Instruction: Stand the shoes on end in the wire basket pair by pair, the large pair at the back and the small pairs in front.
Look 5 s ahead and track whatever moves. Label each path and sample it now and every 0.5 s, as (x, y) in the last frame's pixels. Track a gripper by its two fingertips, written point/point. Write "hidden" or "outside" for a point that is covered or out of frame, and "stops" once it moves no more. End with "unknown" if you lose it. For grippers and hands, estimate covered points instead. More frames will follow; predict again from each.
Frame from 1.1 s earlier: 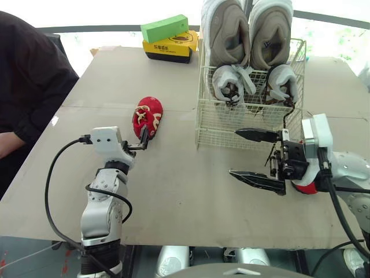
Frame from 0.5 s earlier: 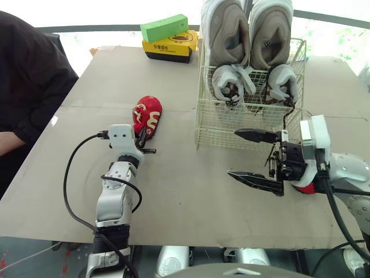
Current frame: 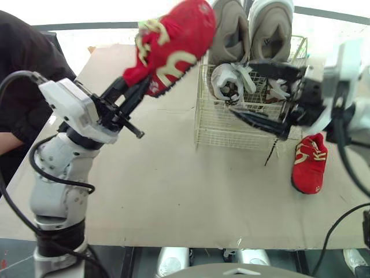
small red shoe: (172, 47) (237, 125) (230, 118) (223, 112) (214, 99) (216, 87) (227, 102) (225, 114) stops
small red shoe: (309, 164) (308, 162) (307, 162) (306, 162) (308, 163) (310, 164) (309, 163) (309, 163) (308, 163) (312, 155) (328, 123)
left gripper: (150, 76)/(140, 69) (201, 127)/(202, 114) (208, 123)/(206, 114) (215, 120)/(210, 114) (211, 109)/(207, 106) (208, 96)/(206, 92) (219, 114)/(217, 96) (211, 142)/(209, 115) (222, 172)/(218, 141) (235, 184)/(228, 152) (236, 181)/(230, 149)
right gripper: (230, 109)/(247, 64) (239, 121)/(243, 85) (236, 118)/(239, 94) (232, 115)/(236, 103) (234, 121)/(243, 109) (253, 143)/(271, 118) (269, 161)/(293, 131) (287, 163)/(312, 139) (307, 166)/(321, 159) (317, 160)/(321, 161) (334, 133)/(337, 134)

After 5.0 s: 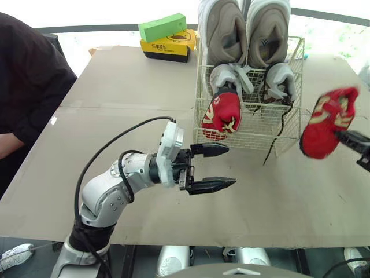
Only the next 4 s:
small red shoe: (222, 114) (221, 114) (217, 114) (216, 114) (217, 114) (210, 113) (209, 113) (207, 113) (206, 114)
small red shoe: (328, 123) (301, 77) (280, 111) (256, 122) (256, 120) (261, 121) (274, 114) (278, 116) (277, 123)
left gripper: (236, 181)/(230, 149) (230, 152)/(220, 128) (233, 164)/(217, 132) (212, 157)/(200, 133) (206, 172)/(196, 146) (205, 173)/(194, 148) (208, 171)/(197, 144) (212, 167)/(199, 141) (215, 164)/(201, 139)
right gripper: (334, 133)/(337, 134) (304, 98)/(312, 94) (282, 131)/(288, 127) (261, 152)/(285, 142) (254, 131)/(284, 106) (267, 120)/(272, 115) (282, 115)/(290, 110) (286, 123)/(299, 118) (283, 136)/(301, 130)

